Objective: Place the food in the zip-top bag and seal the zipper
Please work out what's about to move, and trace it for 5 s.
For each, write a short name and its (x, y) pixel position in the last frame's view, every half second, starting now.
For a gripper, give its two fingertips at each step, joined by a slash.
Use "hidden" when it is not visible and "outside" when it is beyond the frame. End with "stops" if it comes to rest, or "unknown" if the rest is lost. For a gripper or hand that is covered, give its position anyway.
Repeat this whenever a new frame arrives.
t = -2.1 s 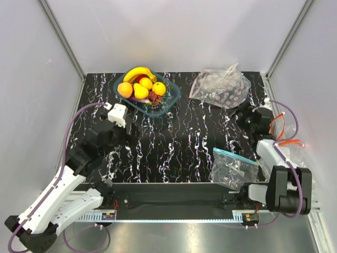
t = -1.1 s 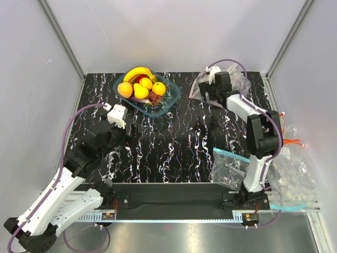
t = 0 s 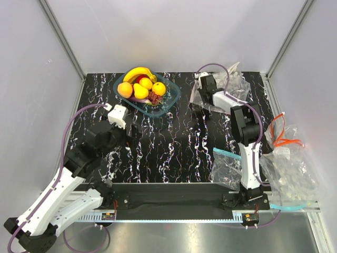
clear bag with pink zipper: (219, 93) (217, 102) (217, 115) (217, 118) (217, 118) (217, 118) (217, 120) (211, 123) (208, 123) (207, 121) (203, 121)
robot's left gripper: (122, 127)/(141, 133) (122, 127)/(141, 133) (122, 127)/(141, 133) (122, 127)/(141, 133) (122, 127)/(141, 133) (122, 127)/(141, 133) (122, 127)/(141, 133) (124, 128)/(143, 134) (155, 135)/(170, 137) (177, 127)/(189, 129) (189, 123)/(189, 123)
robot's right gripper: (208, 100)/(208, 100) (208, 110)/(208, 110) (209, 115)/(215, 114) (200, 113)/(214, 112) (184, 117)/(197, 113) (188, 124)/(196, 119) (196, 126)/(196, 126) (193, 129)/(193, 129) (193, 127)/(193, 127) (194, 127)/(194, 127) (193, 128)/(197, 126)

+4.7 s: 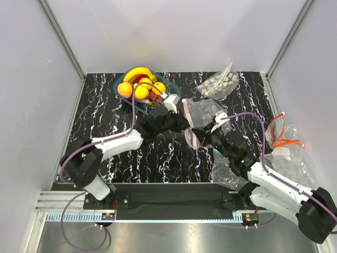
clear bag with pink zipper: (207, 121) (199, 121) (195, 122) (193, 122) (194, 125) (195, 127) (205, 122) (213, 122) (215, 122) (215, 122) (211, 123)
robot's left gripper: (190, 123)/(191, 124) (187, 122)/(187, 122) (185, 124)/(185, 124) (186, 124)/(186, 124) (181, 125)/(181, 125) (168, 130)/(169, 130) (163, 125)/(177, 128) (153, 119)/(169, 121) (131, 93)/(148, 90) (132, 94)/(147, 91) (138, 96)/(148, 94)
robot's right gripper: (193, 128)/(193, 128) (191, 123)/(202, 119) (186, 127)/(198, 122) (184, 130)/(192, 126) (192, 121)/(192, 121) (192, 119)/(192, 119) (200, 114)/(200, 114) stops

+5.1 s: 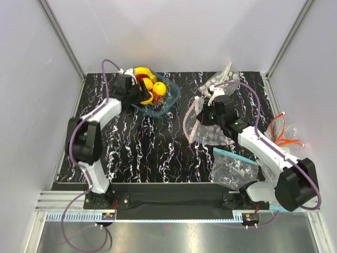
clear bag with pink zipper: (210, 123) (207, 126) (206, 128) (204, 129) (207, 120) (203, 122) (202, 123) (201, 123) (202, 124) (201, 123) (198, 122)
yellow pear: (145, 97) (171, 108) (184, 121) (186, 123) (198, 127) (193, 129) (193, 131) (199, 131) stops
orange peach with leaf: (125, 90) (125, 90) (125, 90) (125, 90) (125, 90) (125, 90) (125, 90) (125, 90) (125, 90) (128, 90) (157, 99)
robot's left gripper: (140, 99)/(150, 96) (166, 110)/(174, 110) (180, 123)/(189, 124) (181, 124)/(190, 125) (181, 125)/(194, 128) (156, 107)/(170, 107) (118, 94)/(135, 89) (116, 90)/(132, 88) (117, 93)/(131, 90) (118, 89)/(132, 86) (153, 103)/(165, 104)

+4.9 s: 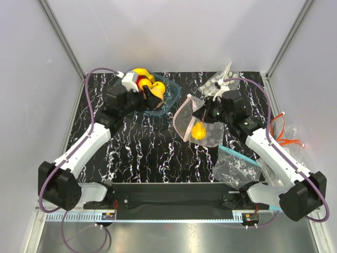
clear bag with pink zipper: (199, 122) (198, 123) (202, 129) (201, 128) (201, 127) (207, 127) stops
yellow pear: (198, 131) (197, 132) (208, 139) (209, 140) (210, 140) (214, 139) (215, 139) (215, 140) (215, 139) (218, 139) (219, 140)
orange peach with leaf: (154, 97) (176, 112) (183, 124) (194, 132) (199, 135) (203, 134) (204, 134) (204, 134) (204, 134) (205, 135) (207, 136)
robot's left gripper: (148, 99)/(160, 99) (170, 112)/(181, 114) (177, 118)/(191, 120) (174, 116)/(189, 120) (169, 117)/(183, 120) (182, 119)/(192, 122) (149, 104)/(166, 105) (141, 103)/(155, 96) (151, 101)/(161, 92) (155, 96)/(158, 92) (153, 95)/(154, 94)
robot's right gripper: (194, 114)/(194, 114) (193, 115)/(193, 115) (193, 117)/(193, 117) (194, 116)/(194, 116) (194, 116)/(194, 116) (203, 115)/(203, 115) (204, 114)/(204, 114) (204, 114)/(204, 114) (201, 115)/(201, 115) (200, 117)/(200, 117) (200, 118)/(200, 118)

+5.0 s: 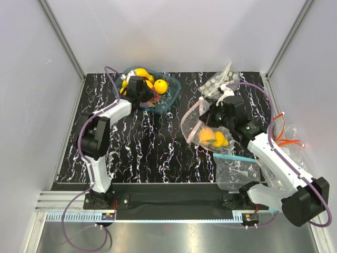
clear bag with pink zipper: (207, 126) (207, 126) (204, 126) (204, 127) (205, 125) (200, 126) (203, 128) (204, 128) (197, 127) (187, 124) (181, 122)
yellow pear: (220, 140) (219, 139) (214, 139) (210, 139) (211, 134) (209, 128) (215, 134) (215, 134) (206, 135) (187, 131) (176, 127)
orange peach with leaf: (207, 136) (206, 135) (202, 135) (199, 135) (204, 133) (200, 130) (203, 135) (203, 135) (196, 135) (178, 135) (170, 134)
red grape bunch: (153, 96) (159, 88) (178, 102) (188, 112) (194, 128) (189, 130) (188, 130) (187, 130) (183, 125) (182, 122) (181, 121)
robot's left gripper: (153, 94)/(154, 93) (157, 86)/(158, 86) (181, 104)/(182, 104) (189, 119)/(191, 120) (195, 132)/(197, 133) (190, 125)/(200, 137) (174, 113)/(186, 122) (173, 127)/(181, 133) (173, 126)/(173, 126) (174, 119)/(174, 119) (172, 121)/(172, 121)
robot's right gripper: (201, 118)/(201, 118) (201, 115)/(201, 115) (198, 114)/(198, 114) (196, 112)/(196, 112) (195, 111)/(195, 111) (197, 113)/(197, 113) stops

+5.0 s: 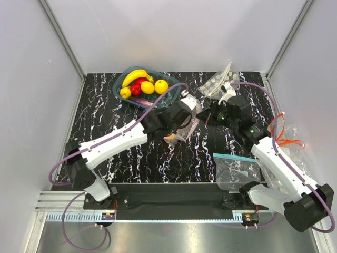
clear bag with pink zipper: (181, 122) (216, 127) (211, 135) (210, 135) (210, 135) (210, 135) (210, 135) (209, 135) (208, 135) stops
yellow pear: (176, 127) (221, 146) (219, 151) (218, 151) (218, 151) (218, 151) (218, 151) (218, 151) (216, 152) (214, 152) (212, 152)
orange peach with leaf: (170, 134) (207, 139) (204, 144) (203, 145) (203, 145) (203, 145) (203, 145) (203, 145) (202, 145) (200, 146) (198, 147)
red grape bunch: (181, 121) (231, 138) (228, 143) (227, 143) (227, 143) (227, 143) (227, 143) (227, 143) (225, 143) (223, 143) (220, 143)
purple eggplant: (144, 103) (144, 103) hidden (144, 103) (144, 103) (143, 105) (142, 105) (142, 96) (157, 102) (177, 110) (191, 119)
teal plastic tray: (146, 90) (146, 90) (146, 90) (146, 90) (146, 91) (148, 94) (148, 98) stops
yellow bananas: (137, 77) (137, 77) (137, 77) (137, 77) (137, 77) (142, 79) (150, 84) stops
round yellow-orange citrus: (161, 87) (161, 87) (161, 87) (161, 87) (161, 87) (162, 94) (163, 108) (163, 108) (163, 108) hidden (163, 108)
yellow lemon: (147, 87) (147, 87) (147, 87) (147, 87) (147, 87) (149, 92) (152, 99) (152, 99) hidden (152, 99) (152, 99)
robot's left gripper: (172, 120)/(172, 121) (184, 116)/(193, 122) (151, 109)/(168, 112) (138, 92)/(154, 87) (136, 102)/(149, 93) (135, 105)/(144, 98) (136, 108)/(141, 103) (135, 93)/(141, 89) (147, 98)/(155, 96) (172, 105)/(181, 107) (187, 113)/(196, 116)
robot's right gripper: (197, 115)/(197, 115) (213, 104)/(213, 104) (205, 118)/(205, 118) (201, 117)/(201, 117) (201, 117)/(201, 117) (201, 117)/(201, 117) (201, 117)/(201, 117) (201, 117)/(201, 117) (201, 118)/(201, 118) stops

